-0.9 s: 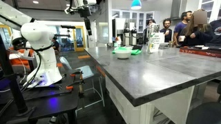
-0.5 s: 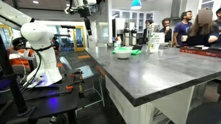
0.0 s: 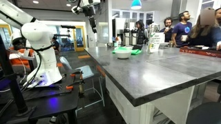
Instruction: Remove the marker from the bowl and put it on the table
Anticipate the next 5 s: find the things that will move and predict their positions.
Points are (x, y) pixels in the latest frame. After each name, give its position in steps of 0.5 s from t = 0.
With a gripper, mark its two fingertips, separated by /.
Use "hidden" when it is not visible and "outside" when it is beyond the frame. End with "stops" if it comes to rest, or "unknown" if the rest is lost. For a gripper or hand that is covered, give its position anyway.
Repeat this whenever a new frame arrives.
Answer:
black and white marker: hidden hidden hidden hidden hidden hidden hidden hidden (124, 50) (125, 45) (126, 51)
gripper: (96, 33)/(94, 32) (111, 37)/(108, 36) (123, 43)/(119, 42) (120, 47)/(117, 47) (120, 52)/(117, 51) (123, 55)/(121, 54) (124, 56)/(123, 55) (123, 57)/(123, 56) (125, 50)/(124, 50) (128, 44)/(127, 43) (130, 52)/(129, 51)

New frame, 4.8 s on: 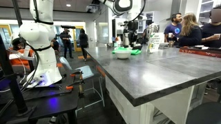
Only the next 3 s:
black and white marker: (126, 48) (126, 57) (125, 59) (123, 62) stops
gripper: (132, 47)/(132, 47) (126, 59)/(125, 58) (126, 61)/(125, 60) (123, 63)/(122, 62) (121, 63)/(120, 61) (121, 54)/(120, 52) (120, 44)/(118, 43)

